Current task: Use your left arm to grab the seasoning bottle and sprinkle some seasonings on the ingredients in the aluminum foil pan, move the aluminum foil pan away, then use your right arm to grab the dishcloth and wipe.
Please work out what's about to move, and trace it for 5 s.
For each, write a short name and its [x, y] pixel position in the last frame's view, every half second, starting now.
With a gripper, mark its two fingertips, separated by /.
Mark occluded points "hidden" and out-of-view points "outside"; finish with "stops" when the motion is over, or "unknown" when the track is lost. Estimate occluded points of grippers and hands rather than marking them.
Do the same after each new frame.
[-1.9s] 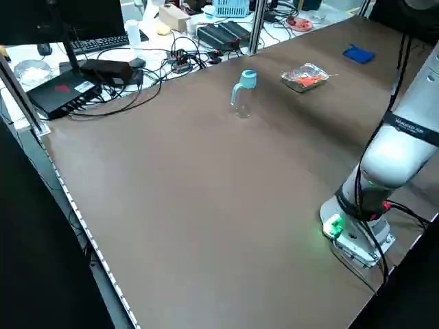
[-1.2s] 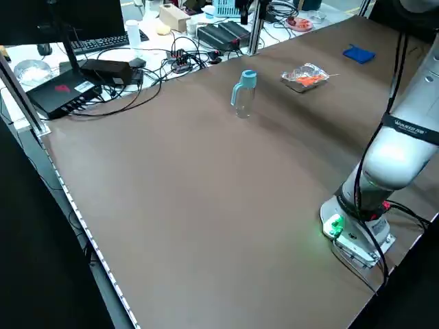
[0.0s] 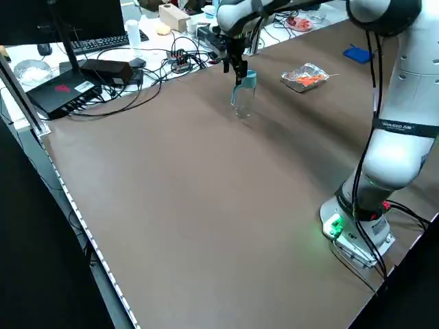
clear seasoning bottle with blue lid: [244, 94] [244, 94] [244, 94] [244, 94] [244, 94] [244, 94] [247, 88] [250, 78] [254, 68] [266, 62] [278, 56]
left gripper: [238, 84]/[226, 72] [239, 90]/[226, 79] [240, 96]/[227, 86] [241, 102]/[228, 93] [239, 102]/[229, 95] [238, 103]/[230, 97] [239, 96]/[233, 91] [241, 85]/[237, 81] [244, 75]/[240, 71] [257, 65]/[254, 62] [272, 55]/[268, 52]

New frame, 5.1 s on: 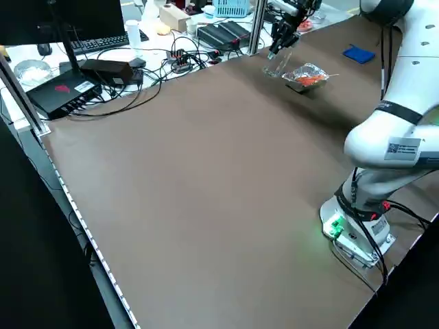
clear seasoning bottle with blue lid: [280, 56] [282, 60] [284, 62] [285, 64] [286, 65] [285, 62] [278, 49] [272, 36] [259, 42] [243, 63] [240, 74]
left gripper: [274, 54]/[270, 51] [277, 59]/[273, 56] [278, 60]/[275, 57] [279, 60]/[276, 57] [280, 60]/[277, 57] [278, 58]/[275, 55] [270, 48]/[267, 45] [261, 38]/[258, 34] [247, 47]/[244, 44] [231, 71]/[228, 67] [228, 82]/[225, 78]

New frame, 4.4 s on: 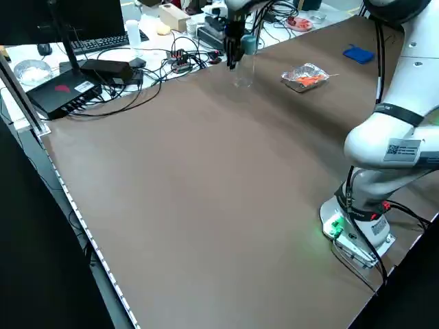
clear seasoning bottle with blue lid: [244, 61] [240, 72] [236, 83] [234, 90] stops
left gripper: [232, 69]/[228, 65] [229, 80]/[225, 76] [226, 91]/[222, 87] [224, 97]/[219, 92] [227, 94]/[219, 85] [245, 80]/[242, 71] [263, 66]/[265, 57] [276, 62]/[284, 53] [283, 68]/[296, 61] [286, 76]/[296, 69] [290, 85]/[296, 78]

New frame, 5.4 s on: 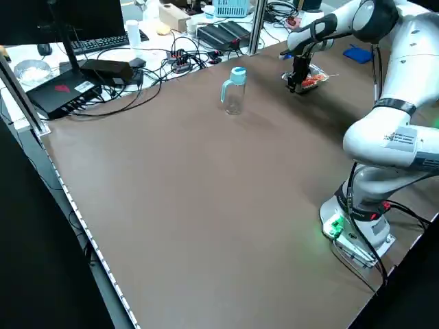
aluminum foil pan with food: [305, 78] [306, 77] [310, 77] [329, 83] [347, 88] [357, 93] [357, 97] [357, 100] stops
left gripper: [292, 92]/[296, 85] [296, 87]/[299, 83] [302, 84]/[303, 81] [322, 89]/[323, 86] [343, 93]/[344, 90] [348, 92]/[350, 87] [335, 84]/[341, 77] [323, 77]/[331, 68] [304, 61]/[317, 54] [284, 40]/[301, 37] [270, 23]/[290, 22]

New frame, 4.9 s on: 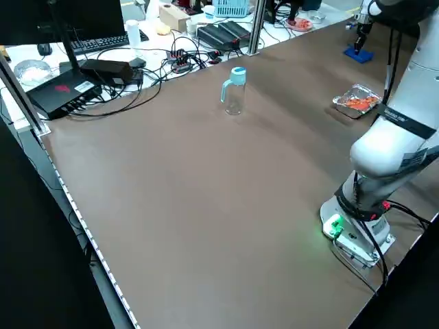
blue dishcloth: [359, 54] [355, 55] [351, 56] [347, 58] [334, 69] [322, 81] [321, 79] [321, 75] [320, 72] [319, 81] [323, 74]
right gripper: [356, 54]/[358, 52] [352, 54]/[355, 52] [349, 53]/[351, 51] [345, 54]/[347, 52] [332, 65]/[334, 63] [319, 77]/[321, 75] [317, 76]/[319, 74] [316, 74]/[318, 72] [315, 71]/[317, 69] [313, 80]/[315, 78] [319, 71]/[321, 69]

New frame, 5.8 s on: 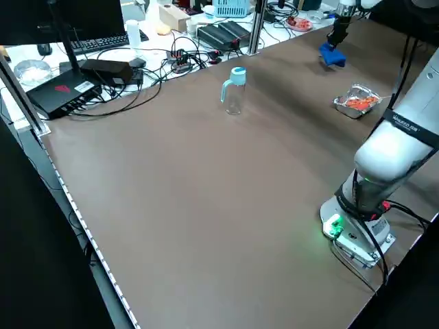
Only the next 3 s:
blue dishcloth: [332, 56] [348, 48] [361, 42] [359, 47] [356, 52] stops
right gripper: [330, 50]/[332, 48] [346, 43]/[349, 41] [360, 37]/[363, 34] [358, 33]/[362, 31] [355, 30]/[361, 27] [354, 28]/[361, 25] outside

